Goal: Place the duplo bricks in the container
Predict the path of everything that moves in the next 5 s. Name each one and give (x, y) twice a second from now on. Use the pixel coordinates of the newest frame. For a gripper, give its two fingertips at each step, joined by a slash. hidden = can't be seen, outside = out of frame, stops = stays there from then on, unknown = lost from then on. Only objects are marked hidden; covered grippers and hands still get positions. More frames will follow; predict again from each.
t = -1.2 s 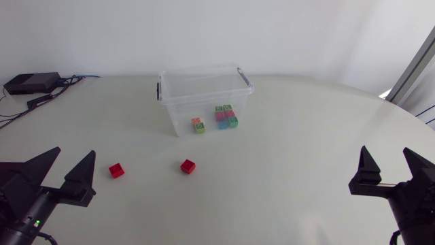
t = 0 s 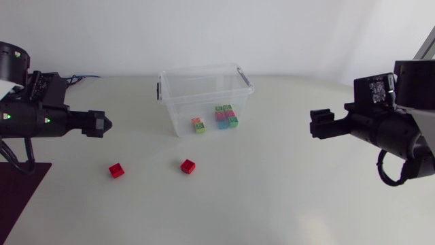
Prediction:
red duplo brick: (116, 170) (116, 170) (116, 170) (119, 157) (122, 141) (145, 102) (169, 63) (181, 100) (182, 114) stops
red duplo brick: (188, 166) (188, 166) (188, 166) hidden hidden hidden hidden hidden (207, 84) (203, 98) (199, 111)
left gripper: (109, 121)/(112, 124) (111, 144)/(117, 153) (114, 167)/(122, 182) (117, 154)/(121, 166) (120, 138)/(121, 144) (144, 100)/(145, 105) (168, 61)/(170, 66) (162, 73)/(169, 78) (139, 73)/(148, 80) (85, 82)/(110, 93) (31, 90)/(73, 106)
right gripper: (312, 127)/(323, 120) (268, 147)/(278, 138) (224, 167)/(232, 156) (203, 169)/(212, 160) (184, 171)/(192, 163) (188, 155)/(195, 147) (192, 138)/(198, 131) (205, 97)/(215, 92) (200, 84)/(213, 79) (257, 86)/(272, 80) (314, 89)/(331, 82)

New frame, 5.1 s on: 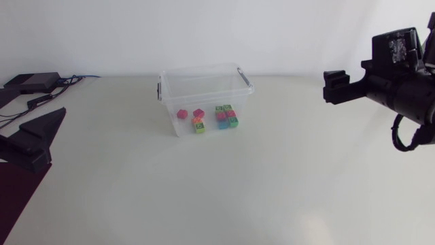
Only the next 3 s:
left gripper: (20, 91)/(65, 108) (31, 111)/(73, 122) (41, 130)/(80, 136) (50, 145)/(86, 147) (54, 149)/(88, 150) stops
right gripper: (326, 90)/(343, 82) (335, 110)/(361, 105) (344, 130)/(378, 127) (348, 145)/(386, 143) (346, 148)/(382, 147) stops

